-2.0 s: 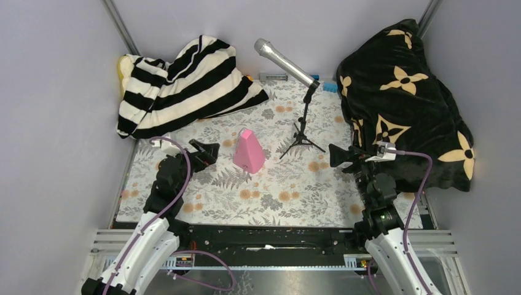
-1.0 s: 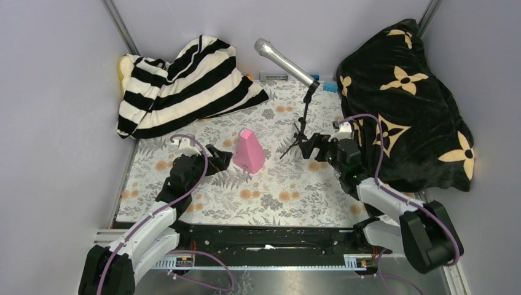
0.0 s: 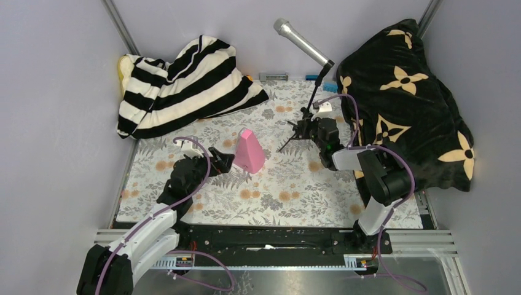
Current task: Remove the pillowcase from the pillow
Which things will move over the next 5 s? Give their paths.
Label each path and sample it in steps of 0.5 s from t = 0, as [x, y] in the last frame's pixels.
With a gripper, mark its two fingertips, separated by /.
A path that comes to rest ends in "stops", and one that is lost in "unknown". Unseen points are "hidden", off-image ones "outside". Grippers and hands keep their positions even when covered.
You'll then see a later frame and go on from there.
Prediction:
silver microphone on tripod: [306, 82] [292, 68] [305, 52] [305, 51] stops
pink metronome: [249, 152] [249, 152] [249, 152] [249, 152] [250, 151] [255, 142] [277, 105] [284, 90] stops
robot's left gripper: [216, 157]/[234, 155] [217, 157]/[234, 155] [217, 157]/[234, 155] [219, 162]/[236, 159] [226, 176]/[242, 173] [239, 160]/[253, 157] [264, 121]/[278, 118] [257, 107]/[272, 102] [209, 90]/[227, 80] [195, 74]/[213, 64] [208, 67]/[209, 67]
robot's right gripper: [299, 121]/[301, 121] [296, 102]/[298, 101] [298, 84]/[313, 81] [299, 97]/[318, 94] [301, 105]/[321, 106] [304, 129]/[323, 128] [311, 137]/[330, 135] [311, 141]/[331, 139] [310, 144]/[329, 144] [312, 146]/[331, 148] [313, 145]/[332, 147]

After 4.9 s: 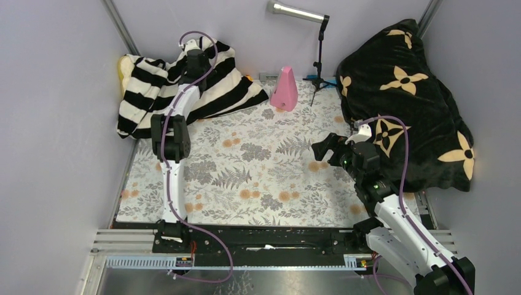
black and white striped pillowcase: [187, 90] [188, 101] [188, 146] [192, 154] [223, 171] [232, 172] [233, 172] [234, 172] [237, 170] [254, 156] [253, 147]
white pillow with yellow edge: [181, 86] hidden hidden hidden hidden hidden hidden hidden hidden hidden [249, 137]
robot's left gripper: [207, 68]/[210, 67] [202, 78]/[202, 78] [210, 140]/[210, 140] [221, 158]/[221, 158] [258, 171]/[261, 172] [219, 159]/[241, 157] [198, 179]/[220, 169] [201, 190]/[223, 179] [213, 187]/[231, 179] [243, 166]/[260, 161] [209, 157]/[227, 145]
robot's right gripper: [313, 145]/[332, 147] [308, 146]/[327, 149] [304, 151]/[321, 154] [283, 166]/[299, 165] [284, 160]/[301, 162] [281, 164]/[299, 163] [267, 168]/[283, 165] [257, 140]/[275, 136] [265, 150]/[265, 150] [277, 124]/[277, 124] [245, 142]/[245, 141]

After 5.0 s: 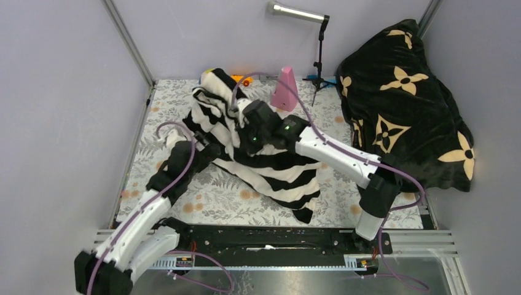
black and white striped pillowcase: [253, 147] [241, 160] [242, 161] [263, 142] [264, 142] [274, 142] [277, 142] [283, 144] stops
white pillow with yellow edge: [249, 137] [232, 153] [236, 157] [260, 137] [261, 136] [273, 137] [276, 138] [285, 140] stops
robot's left gripper: [201, 161]/[218, 147] [178, 167]/[196, 149] [165, 172]/[184, 153] [170, 162]/[191, 147] [189, 158]/[211, 146] [194, 160]/[214, 148] [205, 163]/[221, 153] [253, 170]/[260, 169] [216, 161]/[228, 153] [221, 165]/[232, 155] [229, 166]/[239, 157]
robot's right gripper: [241, 149]/[242, 149] [223, 191]/[224, 189] [233, 196]/[235, 194] [243, 180]/[260, 169] [267, 159]/[290, 153] [319, 149]/[336, 155] [294, 143]/[315, 145] [289, 144]/[310, 144] [260, 159]/[280, 153] [243, 162]/[260, 155] [256, 157]/[256, 157]

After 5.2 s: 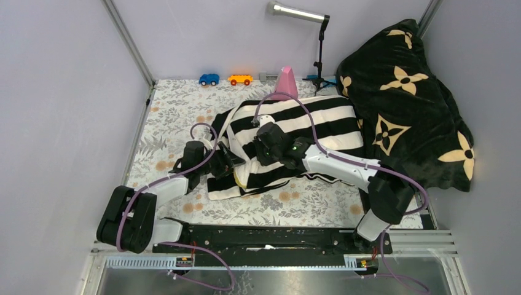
black and white striped pillowcase: [285, 144] [285, 144] [285, 145] [286, 147] [287, 150] [287, 150] [286, 150] [285, 151] [285, 152] stops
white pillow with yellow edge: [288, 141] [288, 141] [288, 142] [284, 144] [278, 146] [277, 147] [273, 146] [271, 146] [273, 147] [276, 148] [279, 149]
robot's left gripper: [235, 169]/[244, 161] [238, 160]/[239, 160] [239, 160]/[240, 160] [233, 157]/[234, 157] [224, 153]/[225, 153] [231, 152]/[232, 152] [219, 144]/[220, 144] [230, 141]/[230, 141] [235, 140]/[236, 140] [235, 140]/[238, 139] [215, 139]/[229, 128]
robot's right gripper: [258, 158]/[260, 157] [249, 162]/[269, 154] [247, 158]/[263, 151] [266, 154]/[271, 152] [282, 148]/[295, 145] [255, 147]/[277, 138] [280, 156]/[303, 150] [264, 158]/[284, 145] [238, 177]/[253, 156] [246, 158]/[250, 155] [264, 162]/[264, 162]

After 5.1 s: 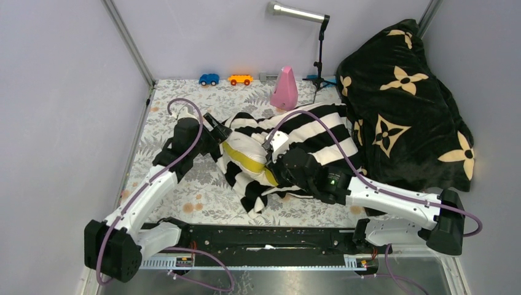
black and white striped pillowcase: [288, 155] [293, 155] [298, 154] [302, 152] [301, 153] [301, 153] [301, 153] [301, 153] [302, 152] [302, 150] [299, 147]
white pillow with yellow edge: [279, 149] [282, 151] [287, 148] [290, 144] [277, 154] [271, 161] [271, 162] [271, 162] [265, 157] [256, 148] [253, 146]
robot's left gripper: [216, 141]/[230, 130] [212, 134]/[214, 133] [232, 121]/[233, 120] [237, 124]/[237, 123] [200, 111]/[216, 97] [209, 140]/[223, 125] [219, 154]/[222, 152] [218, 172]/[232, 160] [230, 165]/[232, 163] [210, 143]/[210, 142] [210, 131]/[211, 131]
robot's right gripper: [266, 163]/[266, 162] [278, 164]/[278, 164] [288, 155]/[288, 155] [312, 145]/[312, 145] [265, 160]/[279, 152] [251, 152]/[273, 139] [253, 159]/[274, 148] [252, 156]/[272, 145] [273, 142]/[275, 141] [307, 125]/[308, 125] [290, 122]/[312, 120]

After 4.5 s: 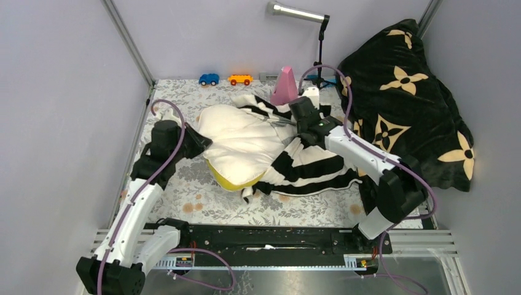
black and white striped pillowcase: [301, 148] [299, 147] [296, 148] [294, 148] [293, 149] [293, 150] [284, 135] [297, 143] [303, 150] stops
white pillow with yellow edge: [254, 147] [253, 146] [255, 148] [256, 155] [257, 158] [254, 154] [240, 128] [245, 135] [251, 147] [253, 152] [253, 154]
robot's left gripper: [208, 141]/[209, 140] [211, 131]/[212, 131] [214, 133]/[219, 131] [211, 145]/[229, 136] [214, 166]/[224, 159] [216, 153]/[217, 152] [195, 110]/[197, 109] [208, 124]/[210, 123] [216, 141]/[218, 140] [216, 142]/[217, 141] [205, 151]/[222, 138]
robot's right gripper: [308, 124]/[309, 124] [288, 122]/[310, 120] [260, 130]/[281, 123] [258, 134]/[280, 127] [248, 143]/[268, 134] [270, 131]/[273, 130] [305, 113]/[305, 113] [319, 113]/[320, 113] [300, 116]/[324, 117] [290, 163]/[312, 158] [287, 178]/[307, 174]

